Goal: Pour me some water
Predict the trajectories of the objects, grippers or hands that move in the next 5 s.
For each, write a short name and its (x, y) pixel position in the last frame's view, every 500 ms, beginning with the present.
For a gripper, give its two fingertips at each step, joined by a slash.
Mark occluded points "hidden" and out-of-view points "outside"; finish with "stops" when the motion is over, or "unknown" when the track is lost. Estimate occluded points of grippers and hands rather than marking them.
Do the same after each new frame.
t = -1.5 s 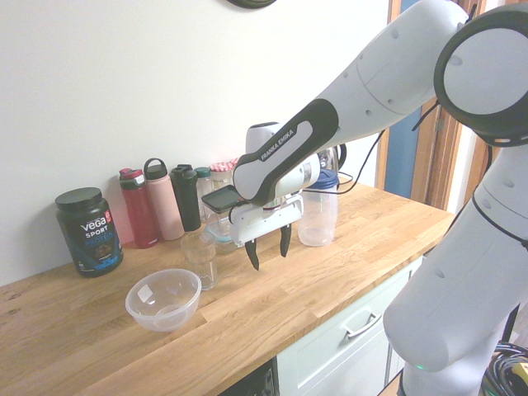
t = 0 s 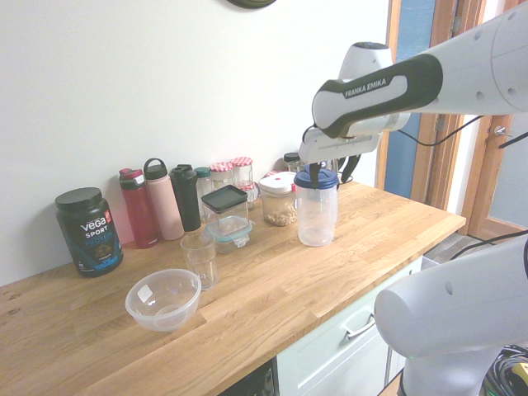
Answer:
clear plastic pitcher with blue lid: (317, 208) (316, 208) (316, 208) (313, 206) (303, 199) (293, 192) (282, 195) (269, 205) (258, 214) (253, 219) (247, 224)
robot gripper: (315, 188)/(342, 183) (316, 194)/(339, 189) (317, 200)/(336, 195) (317, 203)/(332, 198) (313, 192)/(324, 188) (309, 182)/(317, 179) (298, 180)/(303, 177) (279, 185)/(283, 182) (263, 191)/(266, 188) (257, 198)/(260, 194) (249, 202)/(252, 199)

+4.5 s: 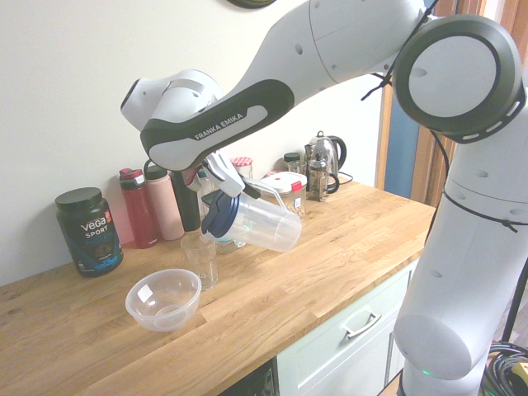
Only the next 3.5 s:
clear plastic pitcher with blue lid: (252, 219) (247, 222) (252, 189) (261, 196) (304, 198) (306, 201) (311, 210) (313, 211)
robot gripper: (257, 198)/(260, 195) (250, 200)/(253, 196) (262, 163)/(266, 160) (278, 176)/(281, 173) (323, 187)/(329, 184) (324, 197)/(330, 193) (327, 207)/(337, 199) (329, 214)/(340, 205)

